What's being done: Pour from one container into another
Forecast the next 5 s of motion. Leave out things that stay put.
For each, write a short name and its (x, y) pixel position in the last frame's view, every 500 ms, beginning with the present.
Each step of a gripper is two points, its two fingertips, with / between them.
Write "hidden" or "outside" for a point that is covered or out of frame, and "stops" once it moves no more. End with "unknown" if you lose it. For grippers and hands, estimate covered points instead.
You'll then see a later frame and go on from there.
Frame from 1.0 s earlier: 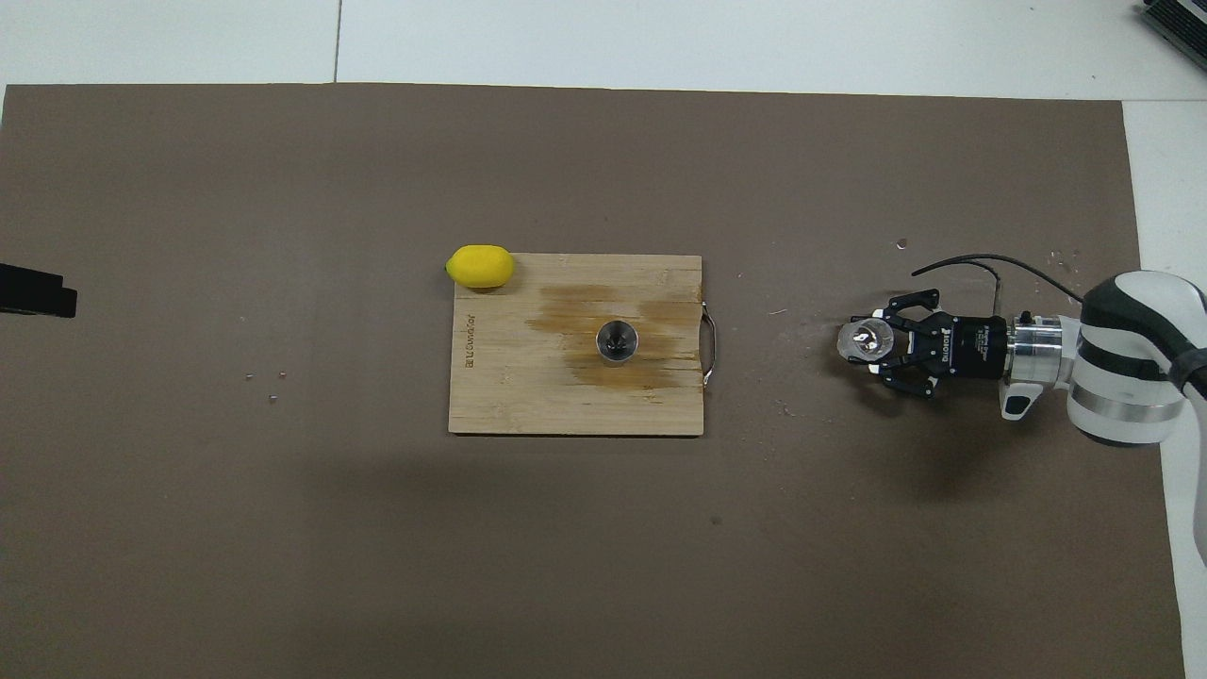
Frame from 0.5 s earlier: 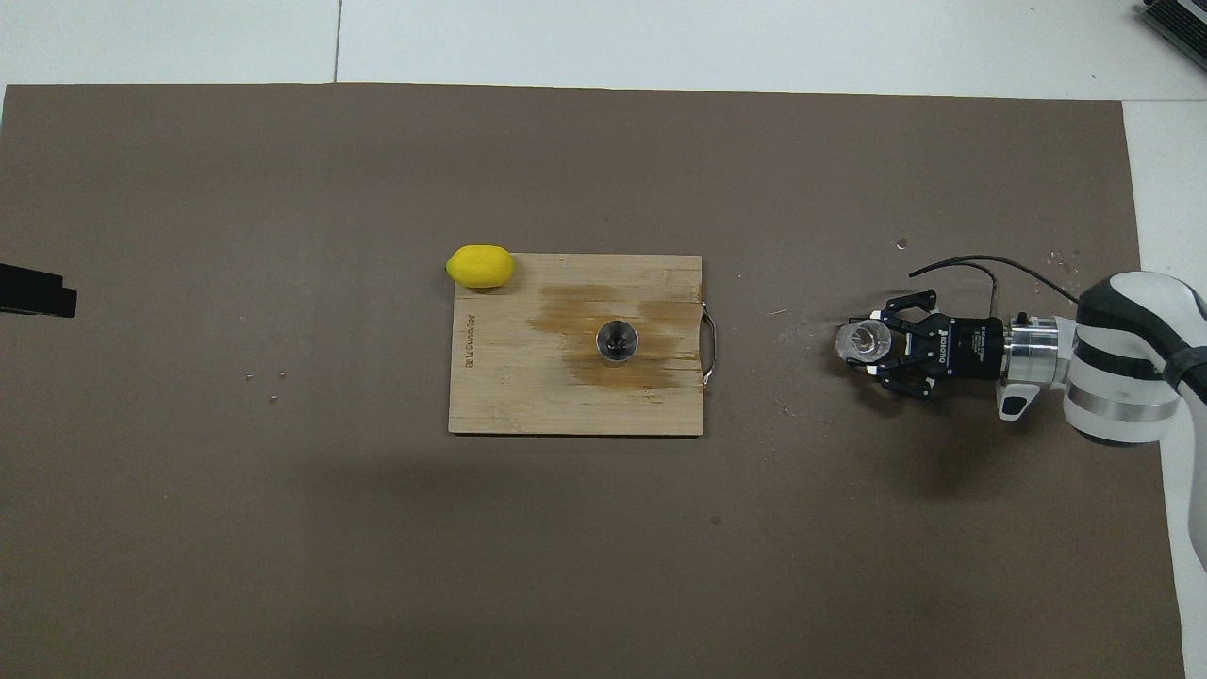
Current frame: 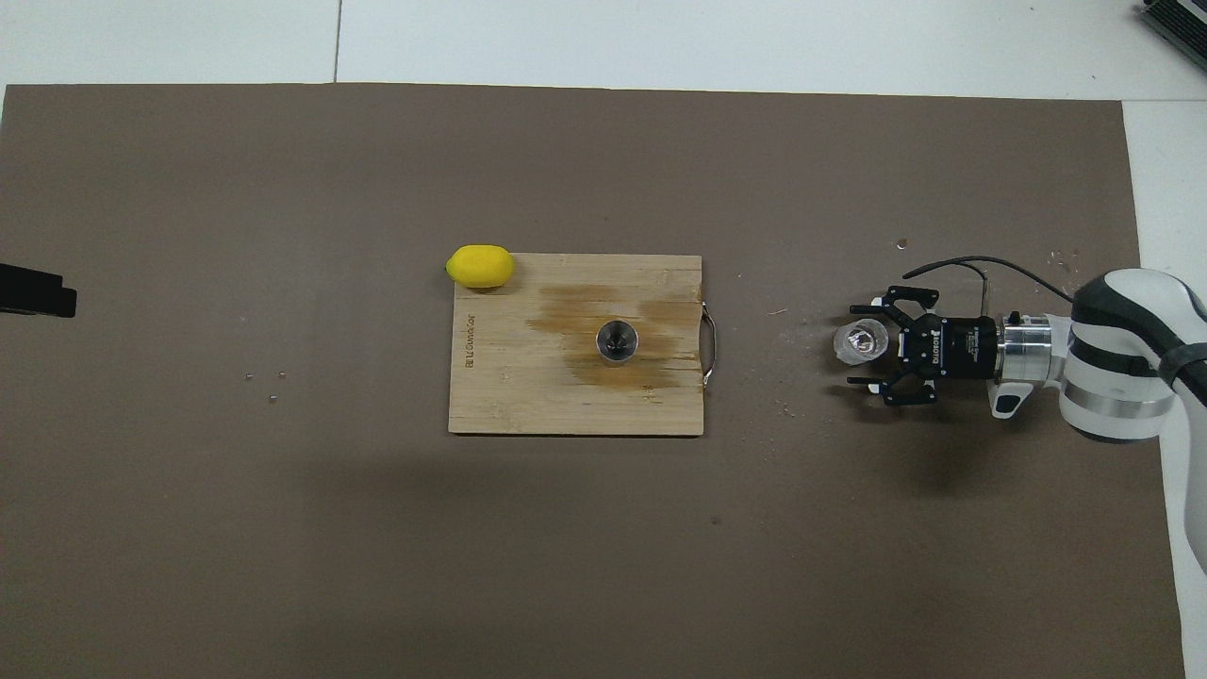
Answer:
robot's right gripper: (846, 375)/(848, 311) (862, 374)/(861, 307) (916, 383)/(903, 311) (993, 380)/(962, 310) (1014, 337)/(963, 282) (1038, 313)/(963, 278) (1105, 320)/(1014, 289) (1173, 331)/(1070, 308) (1164, 329)/(1059, 309) (1150, 327)/(1045, 312) (1165, 324)/(1059, 314)

